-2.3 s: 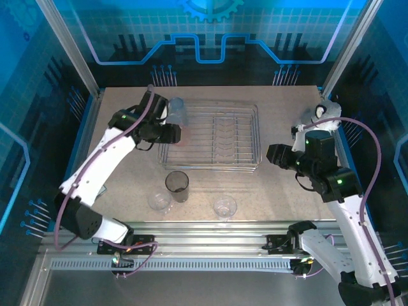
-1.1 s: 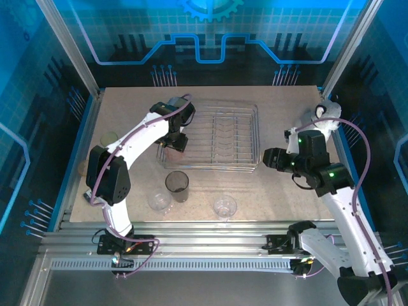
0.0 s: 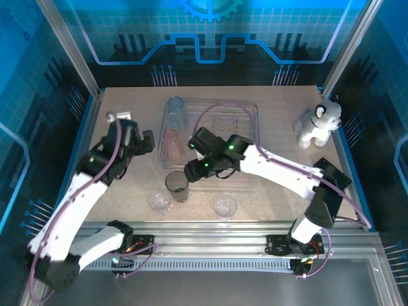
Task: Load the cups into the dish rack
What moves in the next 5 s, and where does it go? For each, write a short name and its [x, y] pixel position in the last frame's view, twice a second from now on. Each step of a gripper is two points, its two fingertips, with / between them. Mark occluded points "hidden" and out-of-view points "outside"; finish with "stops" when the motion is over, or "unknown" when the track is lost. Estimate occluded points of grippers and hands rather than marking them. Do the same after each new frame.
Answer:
pink translucent cup: [173, 146] [173, 146] [173, 146] [173, 146] [173, 146] [173, 146] [173, 146] [173, 146] [173, 147] [173, 150] [171, 161]
dark grey translucent cup: [178, 186] [179, 187] [190, 178] [207, 162] [212, 151] [204, 147] [199, 144] [188, 140] [186, 136] [188, 131] [199, 128]
wire dish rack: [210, 136] [210, 136] [210, 136] [210, 136] [210, 136] [210, 136] [210, 136] [210, 136] [210, 136] [209, 139] [207, 147]
blue translucent cup: [177, 114] [177, 114] [177, 114] [177, 114] [177, 114] [177, 114] [177, 114] [177, 114] [176, 115] [175, 118] [172, 127]
robot's left gripper: [119, 139]/[146, 135] [124, 150]/[149, 146] [128, 151]/[153, 147] [162, 141]/[179, 145] [182, 141]/[191, 146] [192, 144]/[195, 151] [191, 144]/[195, 148] [171, 142]/[183, 143] [164, 140]/[178, 141] [170, 131]/[185, 132] [186, 119]/[201, 124]
robot's right gripper: [191, 175]/[205, 170] [184, 183]/[193, 177] [199, 178]/[199, 178] [230, 162]/[230, 162] [231, 145]/[231, 145] [223, 141]/[223, 141] [219, 139]/[224, 137] [258, 151]/[271, 152] [258, 156]/[263, 155] [260, 157]/[260, 157] [260, 166]/[260, 166]

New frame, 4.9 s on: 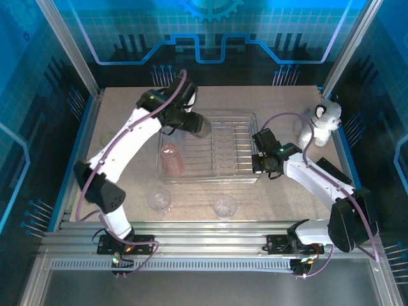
clear plastic cup: [225, 207] [225, 207] [225, 207] [225, 207] [225, 207] [225, 207] [225, 207] [224, 207] [223, 193] [222, 169] [210, 159]
robot's left gripper: [181, 122]/[196, 126] [186, 126]/[199, 132] [188, 123]/[200, 130] [186, 123]/[198, 129] [185, 123]/[203, 131] [182, 112]/[204, 123] [153, 137]/[178, 143] [149, 154]/[172, 158] [149, 157]/[172, 160] [172, 151]/[186, 162] [193, 152]/[198, 165]
robot's right gripper: [261, 165]/[261, 165] [255, 169]/[262, 168] [259, 167]/[271, 165] [265, 171]/[278, 169] [266, 166]/[280, 164] [260, 173]/[274, 172] [237, 200]/[253, 197] [231, 204]/[241, 201] [230, 197]/[230, 197] [238, 164]/[238, 164] [222, 153]/[222, 153]

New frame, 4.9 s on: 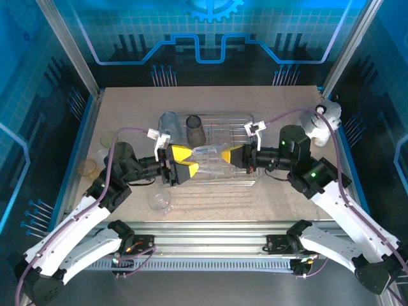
clear plastic cup: [212, 160] [203, 156] [198, 143] [196, 145] [194, 146] stops
robot's left gripper: [192, 152]/[198, 165] [199, 154]/[200, 164] [189, 146]/[196, 150] [184, 143]/[197, 145] [187, 143]/[200, 148] [188, 145]/[201, 151] [185, 144]/[200, 152] [184, 137]/[203, 147] [154, 135]/[180, 143] [121, 153]/[149, 155] [103, 172]/[130, 165]
robot's right gripper: [223, 154]/[223, 154] [213, 152]/[214, 152] [231, 147]/[242, 147] [274, 158]/[293, 160] [285, 161]/[310, 166] [285, 164]/[310, 168] [286, 166]/[312, 170] [287, 165]/[311, 168] [272, 167]/[288, 171] [210, 182]/[229, 177] [164, 194]/[180, 187]

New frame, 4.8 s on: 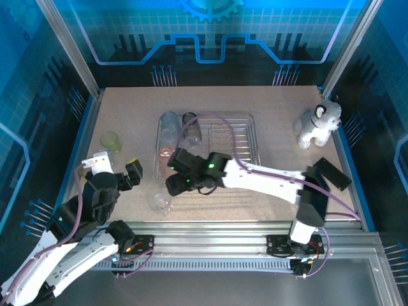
clear plastic cup: [160, 201] [160, 201] [160, 201] [161, 201] [167, 195] [182, 181] [198, 166] [207, 157] [208, 153] stops
robot's left gripper: [107, 165]/[134, 160] [102, 173]/[128, 166] [102, 173]/[128, 166] [101, 174]/[126, 166] [102, 172]/[126, 165] [153, 156]/[170, 167] [195, 151]/[202, 167] [202, 150]/[205, 166] [199, 155]/[200, 156] [189, 152]/[191, 154] [183, 149]/[192, 164]
robot's right gripper: [173, 187]/[191, 180] [164, 194]/[176, 188] [167, 195]/[174, 190] [170, 195]/[170, 195] [169, 187]/[170, 186] [222, 155]/[223, 154] [222, 149]/[222, 149] [213, 149]/[213, 149] [212, 147]/[215, 144] [217, 146]/[217, 146] [218, 148]/[218, 147]

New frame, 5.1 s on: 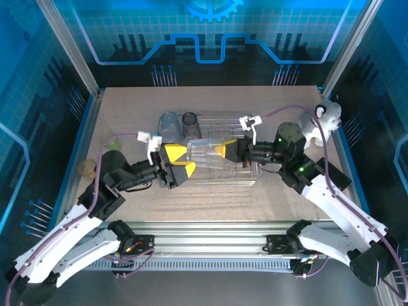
clear plastic cup: [207, 154] [203, 154] [197, 149] [188, 142] [188, 151] [193, 160] [196, 167] stops
robot's left gripper: [187, 149]/[195, 163] [201, 149]/[202, 162] [193, 148]/[196, 156] [178, 142]/[190, 145] [181, 152]/[195, 153] [187, 159]/[201, 162] [188, 166]/[202, 170] [188, 167]/[204, 171] [185, 162]/[206, 168] [143, 129]/[171, 132] [107, 140]/[131, 135]
robot's right gripper: [217, 148]/[217, 148] [213, 149]/[213, 149] [213, 146]/[214, 144] [242, 146]/[250, 145] [254, 154]/[262, 153] [255, 155]/[263, 155] [256, 156]/[264, 156] [256, 156]/[265, 156] [256, 158]/[265, 158] [257, 158]/[267, 158] [265, 158]/[277, 157]

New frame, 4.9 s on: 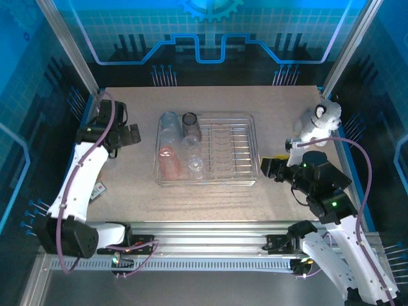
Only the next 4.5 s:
green translucent cup: hidden hidden [111, 142] [111, 142] hidden hidden [190, 116] [206, 120] [212, 121] [211, 126]
robot's left gripper: [106, 140]/[132, 135] [110, 124]/[130, 120] [114, 133]/[129, 130] [113, 140]/[121, 138] [119, 134]/[119, 134] [122, 98]/[122, 98] [191, 114]/[191, 114] [200, 115]/[200, 115] [204, 116]/[204, 116] [206, 125]/[206, 122]
robot's right gripper: [263, 158]/[274, 157] [266, 162]/[280, 160] [266, 164]/[280, 163] [267, 163]/[280, 162] [271, 164]/[285, 163] [285, 159]/[306, 160] [267, 135]/[277, 133] [226, 133]/[232, 128] [212, 127]/[218, 120] [210, 129]/[215, 125]

